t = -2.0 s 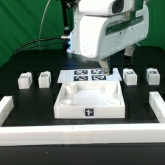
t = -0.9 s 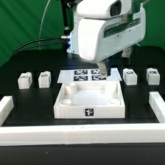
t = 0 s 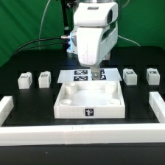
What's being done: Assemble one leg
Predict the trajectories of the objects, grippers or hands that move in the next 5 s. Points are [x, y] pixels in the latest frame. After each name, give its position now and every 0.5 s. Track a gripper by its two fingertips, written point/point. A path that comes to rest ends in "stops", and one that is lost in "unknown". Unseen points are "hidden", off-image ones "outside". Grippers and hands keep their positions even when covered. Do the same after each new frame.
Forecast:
white square tabletop: [90, 99] [90, 99] [90, 99] [90, 99] [90, 99] [90, 99] [89, 98] [94, 101] [106, 106] [116, 109] [119, 112]
gripper: [98, 77]/[104, 68] [86, 78]/[86, 69] [81, 82]/[82, 71] [84, 88]/[85, 76] [82, 90]/[84, 78] [83, 86]/[83, 82] [83, 85]/[83, 83] [85, 85]/[85, 84] [95, 90]/[95, 89] [104, 94]/[104, 93] [106, 96]/[106, 94]

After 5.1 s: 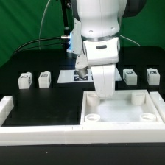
gripper: [106, 95]/[106, 94] [107, 101]/[106, 89] [108, 101]/[107, 88] [105, 83]/[106, 72] [102, 84]/[110, 73] [97, 81]/[117, 75] [110, 77]/[133, 74] [138, 73]/[160, 69] [139, 71]/[161, 68] [137, 68]/[159, 65] [142, 68]/[164, 66]

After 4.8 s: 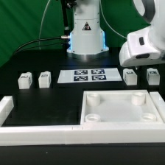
white table leg with tags: [153, 76] [153, 76] [153, 76] [153, 76] [152, 76] [151, 71] [147, 58] [147, 60] [144, 60] [141, 59] [142, 61]
gripper: [141, 68]/[163, 66] [144, 72]/outside [143, 78]/[164, 76] [144, 79]/[161, 77] [148, 79]/[157, 78] [146, 72]/[156, 71] [142, 55]/[152, 54] [144, 59]/[154, 58] [142, 59]/[153, 57] [136, 57]/[148, 55] [136, 58]/[148, 56]

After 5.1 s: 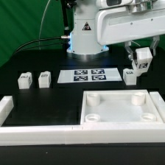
white square tabletop: [120, 112] [120, 112] [120, 112] [120, 112] [120, 112] [121, 112] [121, 112] [120, 112] [119, 112] [115, 111] [113, 111]
white table leg with tags: [142, 61] [144, 68] [143, 73] [149, 86] [144, 90] [148, 91] [153, 81] [152, 91] [151, 97] [146, 98] [144, 98]
gripper: [136, 59]/[148, 57] [138, 64]/[151, 62] [136, 66]/[149, 64] [142, 80]/[156, 78] [137, 85]/[150, 83] [141, 86]/[154, 84] [147, 75]/[161, 73] [146, 87]/[160, 84] [144, 91]/[158, 89] [139, 93]/[153, 91] [137, 93]/[151, 91]

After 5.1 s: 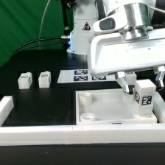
white square tabletop: [113, 111] [113, 111] [113, 111] [113, 111] [113, 111] [113, 111] [113, 111] [114, 110] [116, 110] [119, 110] [123, 110]
white table leg with tags: [144, 98] [144, 98] [144, 98] [144, 98] [144, 98] [144, 98] [144, 98] [144, 98] [145, 99] [148, 99] [151, 99]
gripper: [137, 93]/[151, 91] [128, 94]/[158, 90] [128, 89]/[158, 85] [129, 87]/[159, 82] [129, 87]/[159, 77] [130, 89]/[160, 79] [129, 94]/[159, 84] [137, 91]/[151, 87] [138, 91]/[152, 88] [139, 90]/[155, 90] [146, 88]/[157, 92]

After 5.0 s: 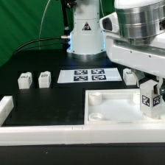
white table leg with tags: [151, 99] [152, 100] [153, 100] [153, 100] [153, 100] [154, 100] [154, 101] [153, 101] stops
gripper: [146, 88]/[157, 92] [149, 86]/[159, 94] [144, 86]/outside [141, 90]/outside [140, 95]/outside [147, 93]/outside [147, 93]/[163, 90] [146, 91]/[162, 92] [149, 90]/[160, 94] [153, 89]/[161, 95] [146, 87]/outside

